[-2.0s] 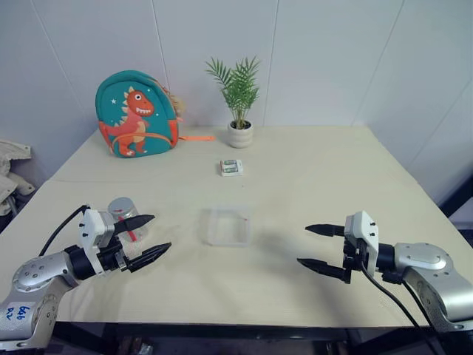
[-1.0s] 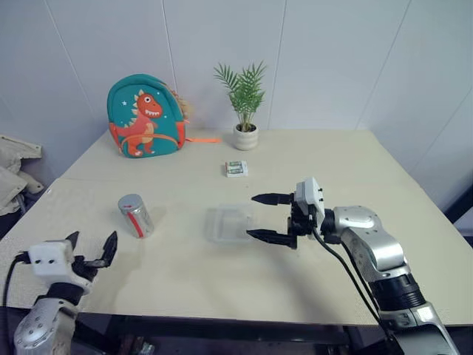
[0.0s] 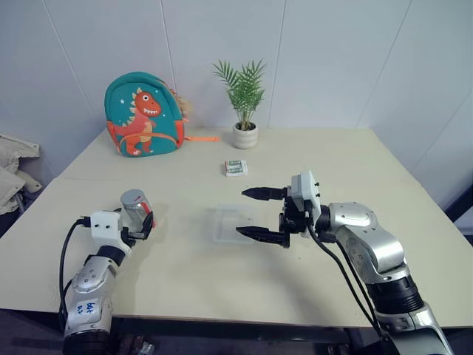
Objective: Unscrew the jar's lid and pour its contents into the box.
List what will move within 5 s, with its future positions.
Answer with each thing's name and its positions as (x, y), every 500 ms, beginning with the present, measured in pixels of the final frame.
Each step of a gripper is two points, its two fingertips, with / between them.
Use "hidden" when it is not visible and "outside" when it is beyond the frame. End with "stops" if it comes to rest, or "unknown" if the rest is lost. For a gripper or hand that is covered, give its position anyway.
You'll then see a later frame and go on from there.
silver jar with red stripe: (138, 212) (140, 211) (140, 209) (138, 208) (137, 208) (137, 203) (135, 199) (170, 206) (197, 217) (208, 222) (210, 223)
round gray jar lid: (133, 198) (134, 197) (136, 194) (133, 194) (132, 194) (131, 189) (129, 185) (168, 188) (196, 197) (207, 203) (209, 204)
left gripper: (122, 208)/(152, 212) (119, 214)/(151, 215) (132, 213)/(165, 213) (126, 205)/(160, 203) (122, 203)/(155, 200) (123, 196)/(153, 196) (123, 192)/(152, 193) (167, 197)/(185, 207) (196, 207)/(209, 222) (206, 213)/(217, 229) (208, 213)/(219, 229)
right gripper: (242, 193)/(236, 229) (242, 193)/(236, 229) (240, 194)/(234, 229) (241, 196)/(236, 231) (241, 199)/(237, 234) (241, 199)/(236, 234) (241, 198)/(236, 233) (238, 192)/(230, 227) (221, 186)/(207, 219) (209, 189)/(192, 219) (207, 190)/(189, 217)

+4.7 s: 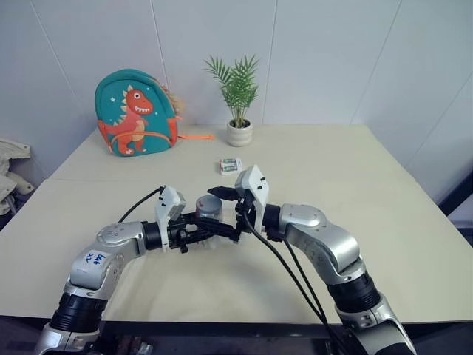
silver jar with red stripe: (209, 223) (211, 223) (213, 223) (215, 223) (214, 223) (213, 229) (211, 234) (211, 228) (214, 224) (215, 221) (215, 219)
round gray jar lid: (208, 204) (210, 203) (211, 202) (213, 202) (214, 203) (215, 209) (217, 214) (215, 207) (216, 202) (216, 198) (214, 197)
left gripper: (207, 214)/(218, 230) (208, 213)/(220, 229) (210, 212)/(223, 227) (214, 212)/(227, 227) (213, 211)/(228, 227) (212, 216)/(224, 234) (211, 221)/(221, 240) (209, 215)/(221, 233) (210, 211)/(225, 227) (210, 208)/(227, 223) (209, 206)/(226, 222)
right gripper: (207, 191)/(190, 220) (208, 189)/(189, 216) (208, 189)/(191, 213) (208, 190)/(198, 210) (208, 189)/(203, 214) (211, 195)/(212, 225) (214, 200)/(221, 236) (208, 191)/(210, 224) (203, 182)/(198, 212) (210, 174)/(202, 201) (230, 169)/(224, 195)

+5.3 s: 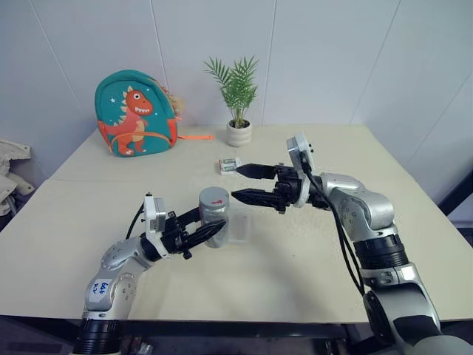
right gripper: (236, 169)/(231, 194) (210, 174)/(204, 200) (204, 176)/(197, 204) (225, 177)/(219, 203) (237, 174)/(230, 197) (214, 177)/(207, 202) (200, 179)/(192, 205) (214, 180)/(208, 206) (223, 180)/(220, 206) (217, 184)/(217, 209) (209, 183)/(205, 209)

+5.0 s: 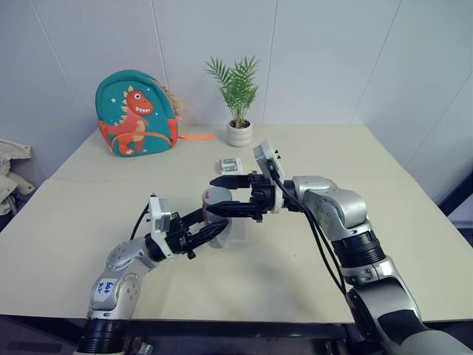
silver jar with red stripe: (217, 220) (216, 218) (212, 216) (212, 208) (201, 201) (194, 196) (194, 188) (198, 181) (199, 171) (199, 162) (167, 175)
round gray jar lid: (217, 197) (215, 195) (270, 172) (312, 221) (309, 224) stops
left gripper: (212, 206)/(229, 220) (211, 205)/(228, 220) (206, 203)/(223, 217) (205, 195)/(222, 208) (194, 189)/(211, 200) (188, 184)/(205, 195) (189, 177)/(205, 189) (195, 174)/(209, 182) (198, 168)/(209, 169) (201, 163)/(209, 156) (165, 166)/(175, 173)
right gripper: (209, 183)/(205, 209) (206, 186)/(204, 206) (262, 166)/(258, 177) (305, 215)/(299, 223) (310, 196)/(297, 213) (309, 184)/(295, 211) (314, 190)/(304, 222) (308, 192)/(297, 223) (303, 190)/(290, 219) (298, 188)/(284, 214) (298, 197)/(285, 224)

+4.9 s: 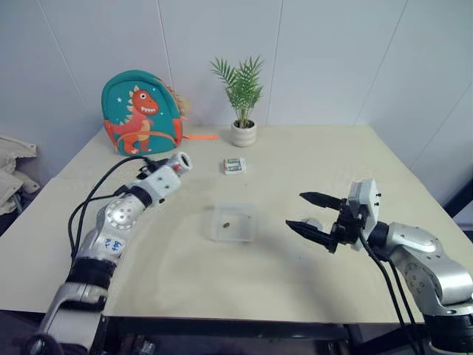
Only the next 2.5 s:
silver jar with red stripe: (169, 168) (161, 194) (155, 208) (152, 215) stops
left gripper: (170, 159)/(177, 166) (152, 185)/(172, 190) (145, 201)/(168, 205) (133, 210)/(161, 217) (148, 207)/(167, 230) (164, 203)/(175, 240)
right gripper: (299, 195)/(285, 221) (296, 203)/(285, 233) (295, 204)/(285, 235) (291, 202)/(281, 235) (296, 204)/(290, 240) (302, 207)/(299, 245)

